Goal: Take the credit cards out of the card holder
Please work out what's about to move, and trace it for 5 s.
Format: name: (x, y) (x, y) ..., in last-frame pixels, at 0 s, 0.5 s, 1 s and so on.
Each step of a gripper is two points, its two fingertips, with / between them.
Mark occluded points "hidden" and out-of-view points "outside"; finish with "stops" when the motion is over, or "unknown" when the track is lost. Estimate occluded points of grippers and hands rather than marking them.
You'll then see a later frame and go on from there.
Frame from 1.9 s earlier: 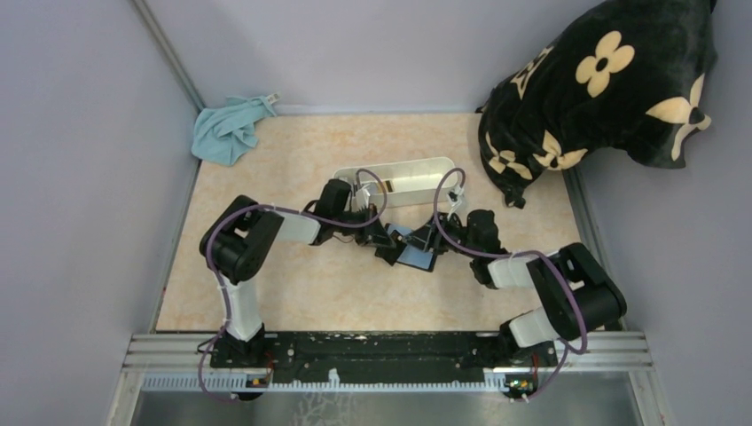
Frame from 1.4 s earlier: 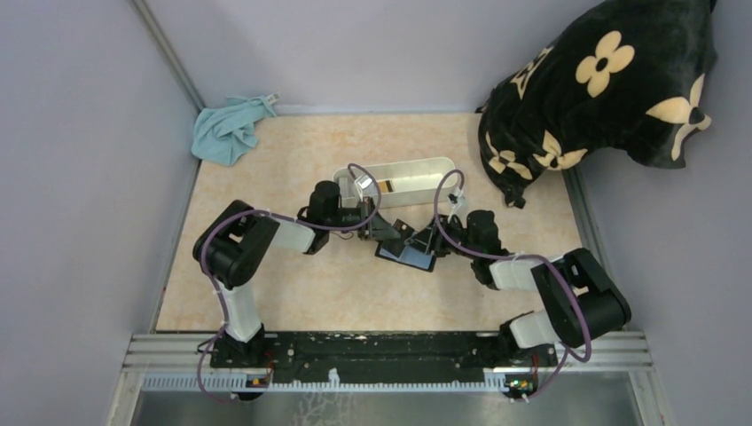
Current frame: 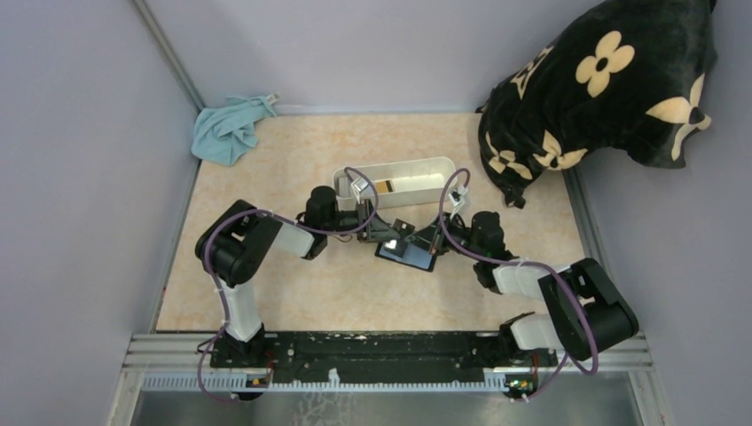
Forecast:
black credit card: (399, 237) (396, 224) (393, 212) (383, 185) (361, 182) (349, 183) (348, 185) (348, 186) hidden (348, 186) (348, 186)
robot's left gripper: (398, 237)/(399, 236) (395, 234)/(395, 234) (395, 232)/(395, 232) (377, 165)/(377, 165) (353, 171)/(353, 171) (345, 180)/(345, 180) (345, 187)/(345, 187) (332, 180)/(345, 174) (375, 203)/(375, 203) (388, 228)/(388, 228) (386, 234)/(386, 234)
robot's right gripper: (407, 237)/(407, 237) (409, 235)/(409, 235) (407, 234)/(411, 235) (416, 237)/(424, 238) (417, 241)/(424, 241) (417, 245)/(424, 246) (417, 245)/(425, 246) (416, 246)/(426, 247) (420, 241)/(420, 241) (422, 275)/(422, 275) (425, 266)/(425, 266)

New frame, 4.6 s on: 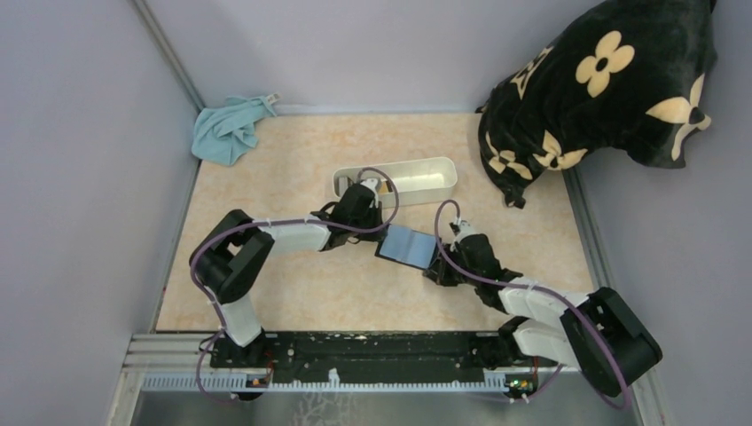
black card holder with blue sleeves: (408, 247) (409, 247) (411, 247) (415, 249) (421, 252) (426, 254) stops
robot's left gripper: (386, 232)/(386, 232) (386, 234)/(386, 234) (390, 235)/(390, 235) (391, 235)/(391, 235) (391, 235)/(391, 235) (405, 250)/(405, 250) (413, 253)/(413, 253) (417, 251)/(417, 252) (397, 233)/(399, 233) (369, 226)/(393, 231) (362, 226)/(387, 230)
robot's right gripper: (425, 272)/(425, 272) (425, 260)/(425, 260) (426, 250)/(438, 252) (421, 247)/(432, 249) (423, 249)/(423, 249) (423, 251)/(428, 252) (426, 252)/(432, 253) (432, 247)/(439, 248) (440, 242)/(448, 243) (422, 242)/(442, 240) (426, 244)/(444, 241)

